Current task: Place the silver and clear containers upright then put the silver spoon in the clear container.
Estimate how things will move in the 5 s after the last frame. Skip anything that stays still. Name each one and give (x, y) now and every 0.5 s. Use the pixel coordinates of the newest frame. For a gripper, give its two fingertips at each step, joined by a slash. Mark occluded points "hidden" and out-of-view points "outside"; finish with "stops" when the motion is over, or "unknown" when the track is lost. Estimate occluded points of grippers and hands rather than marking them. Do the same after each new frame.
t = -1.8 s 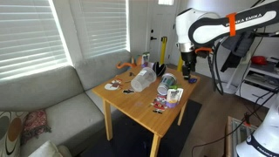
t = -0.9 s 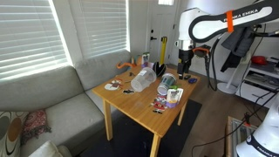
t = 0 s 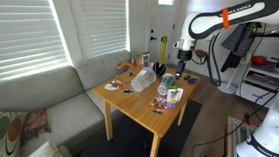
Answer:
silver metal container: (166, 84) (166, 84) (166, 84) (166, 84) (166, 81) (173, 78) (176, 78) (180, 78) (183, 78) stops
gripper: (180, 77)/(177, 80) (177, 76)/(174, 79) (175, 77)/(173, 80) (170, 80)/(170, 81) (168, 80)/(168, 80) (174, 79)/(174, 79) (182, 80)/(182, 80) (183, 80)/(183, 83) (182, 69)/(182, 76) (183, 64)/(182, 71) (171, 63)/(167, 66)

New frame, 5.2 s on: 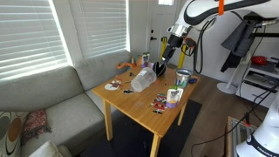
clear plastic container: (143, 79) (143, 79) (143, 79) (143, 79) (145, 75) (147, 76) (149, 77) (148, 79) stops
gripper: (166, 63)/(162, 64) (156, 69)/(152, 67) (151, 71)/(147, 69) (148, 73)/(146, 72) (147, 69)/(146, 69) (149, 70)/(148, 70) (150, 72)/(150, 72) (149, 73)/(149, 76) (148, 59)/(146, 64) (148, 56)/(146, 61) (148, 57)/(146, 61)

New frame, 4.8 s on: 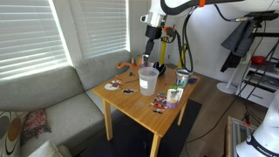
gripper: (148, 56)/(146, 61) (149, 59)/(147, 63) (147, 57)/(146, 61) (140, 64)/(142, 69) (140, 70)/(142, 74) (139, 73)/(142, 77) (137, 75)/(139, 78) (135, 76)/(138, 81) (135, 78)/(137, 81) (136, 79)/(136, 80) (137, 75)/(137, 76)

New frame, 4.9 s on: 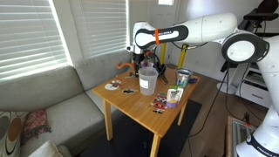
silver spoon: (133, 77) (135, 66) (136, 65) (137, 65) (138, 65) (138, 65) (138, 64) (141, 66) (143, 69) (145, 72) (146, 74)
gripper: (137, 77)/(137, 77) (139, 66)/(139, 66) (138, 57)/(139, 57) (137, 63)/(137, 63) (139, 65)/(140, 66) (139, 65)/(140, 66) (139, 64)/(141, 64) (143, 67)/(144, 67) (144, 70)/(145, 71) (146, 73)/(147, 73) (146, 76)/(148, 76)

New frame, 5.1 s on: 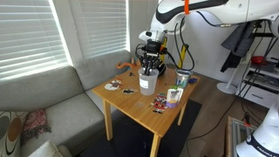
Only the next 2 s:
silver spoon: (146, 75) (146, 81) (146, 86) stops
gripper: (146, 76)/(148, 76) (142, 75)/(153, 77) (141, 70)/(155, 73) (143, 60)/(157, 64) (147, 57)/(157, 61)

